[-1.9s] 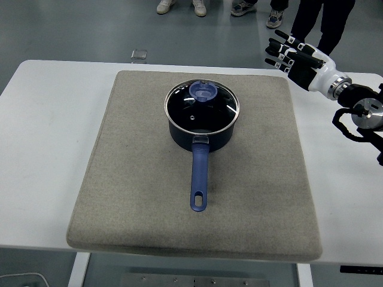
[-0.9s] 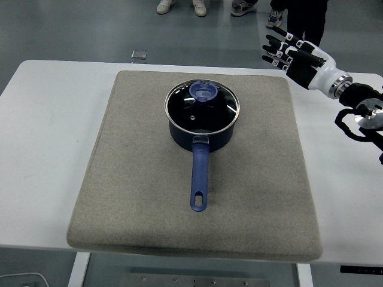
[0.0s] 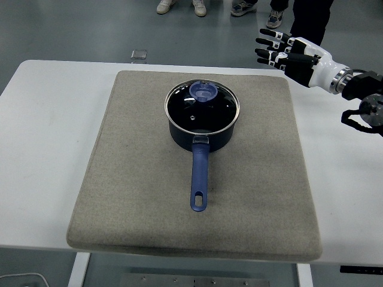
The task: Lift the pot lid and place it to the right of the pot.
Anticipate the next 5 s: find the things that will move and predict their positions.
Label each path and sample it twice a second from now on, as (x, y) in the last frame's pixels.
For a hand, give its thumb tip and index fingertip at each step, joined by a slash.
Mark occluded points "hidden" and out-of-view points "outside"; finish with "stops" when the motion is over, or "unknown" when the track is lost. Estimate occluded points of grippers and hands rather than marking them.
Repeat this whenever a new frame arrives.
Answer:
white and black robot hand: (275, 59)/(260, 30) (242, 68)/(231, 32) (227, 80)/(212, 42) (224, 93)/(195, 61) (221, 100)/(185, 73) (225, 104)/(186, 81) (220, 102)/(184, 78) (217, 105)/(181, 81) (215, 105)/(186, 88) stops

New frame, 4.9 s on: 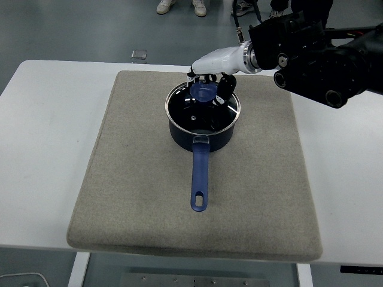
glass pot lid with blue knob: (203, 107) (203, 107) (205, 100) (226, 86) (265, 75) (273, 89) (278, 101) (274, 111) (270, 116) stops
white and black robot hand: (215, 103)/(189, 88) (216, 103)/(189, 87) (217, 95)/(191, 79) (235, 82)/(213, 67) (275, 71)/(254, 55) (282, 86)/(264, 69) (286, 100)/(270, 82) (282, 110)/(266, 93) (278, 114)/(258, 92) (266, 103)/(247, 73) (247, 65)/(238, 29)

